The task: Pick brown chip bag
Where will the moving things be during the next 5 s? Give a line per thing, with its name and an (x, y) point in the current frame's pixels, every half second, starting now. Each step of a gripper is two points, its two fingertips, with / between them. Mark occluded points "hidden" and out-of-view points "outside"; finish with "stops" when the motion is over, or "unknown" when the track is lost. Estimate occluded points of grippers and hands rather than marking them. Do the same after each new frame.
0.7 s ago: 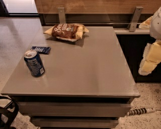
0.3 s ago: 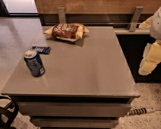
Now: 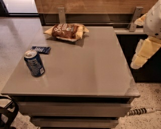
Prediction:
brown chip bag: (67, 32) (67, 32) (67, 32) (67, 32) (67, 32) (67, 32) (67, 32) (67, 32) (65, 31) (63, 31) (62, 30)
robot gripper with yellow fingers: (134, 67)/(135, 23) (117, 58)/(123, 17) (106, 53)/(115, 14) (97, 50)/(109, 12) (89, 47)/(102, 10) (83, 45)/(95, 11) (80, 43)/(89, 11) (76, 42)/(85, 12) (72, 43)/(79, 14) (69, 45)/(74, 17) (67, 43)/(72, 21)

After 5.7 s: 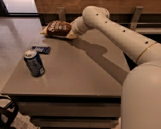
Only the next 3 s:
brown chip bag: (61, 30) (60, 29) (60, 29) (63, 24) (65, 19) (67, 12) (69, 6)
robot gripper with yellow fingers: (67, 37)/(70, 27) (67, 36)/(69, 28) (66, 35)/(68, 29) (70, 27)/(72, 21) (72, 21)/(74, 16) (76, 14)/(77, 9) (79, 8)/(80, 3)

